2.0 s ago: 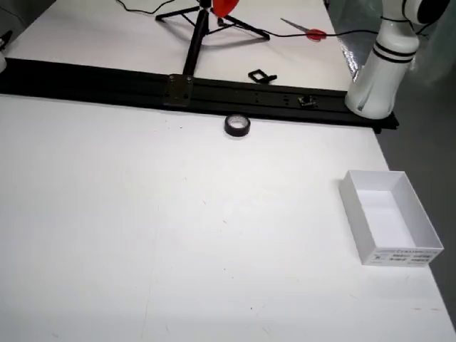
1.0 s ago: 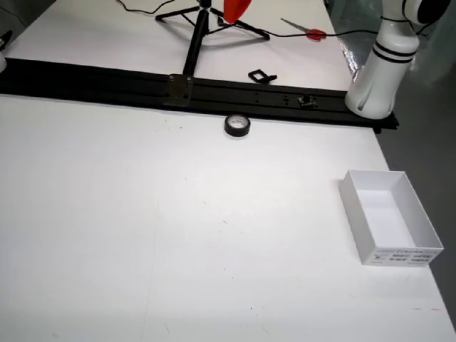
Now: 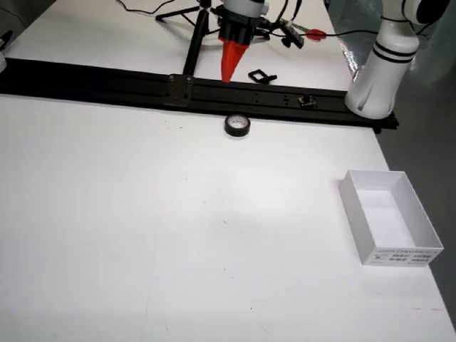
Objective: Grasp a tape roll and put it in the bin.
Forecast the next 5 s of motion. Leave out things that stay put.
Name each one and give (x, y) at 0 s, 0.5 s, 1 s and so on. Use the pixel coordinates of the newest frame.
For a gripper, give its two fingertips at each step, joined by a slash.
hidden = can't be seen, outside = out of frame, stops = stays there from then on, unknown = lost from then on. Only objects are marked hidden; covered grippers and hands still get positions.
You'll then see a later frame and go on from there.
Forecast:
black tape roll: (237, 125) (237, 125) (237, 125) (237, 125) (237, 125) (237, 125) (237, 125) (237, 125) (236, 131) (238, 131) (254, 128)
gripper: (226, 78)/(232, 69) (226, 100)/(233, 89) (226, 109)/(233, 97) (229, 117)/(235, 104) (235, 119)/(240, 105) (236, 123)/(241, 108) (235, 131)/(240, 115) (233, 136)/(237, 121) (235, 135)/(235, 133) (236, 133)/(236, 133) (254, 128)/(254, 127)

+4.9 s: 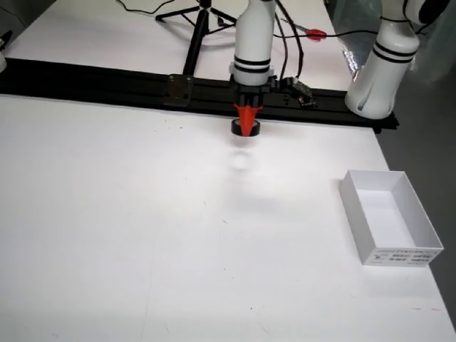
black tape roll: (246, 128) (285, 132) (351, 145) (404, 168) (393, 228) (377, 233) stops
gripper: (247, 128)/(247, 128) (291, 132)/(291, 132) (364, 145)/(363, 144) (437, 153)/(436, 152) outside/(435, 151) (439, 162)/(433, 159) (357, 149)/(357, 149) (277, 110)/(277, 110) (242, 65)/(242, 65) (239, 34)/(239, 34) (240, 23)/(240, 23)

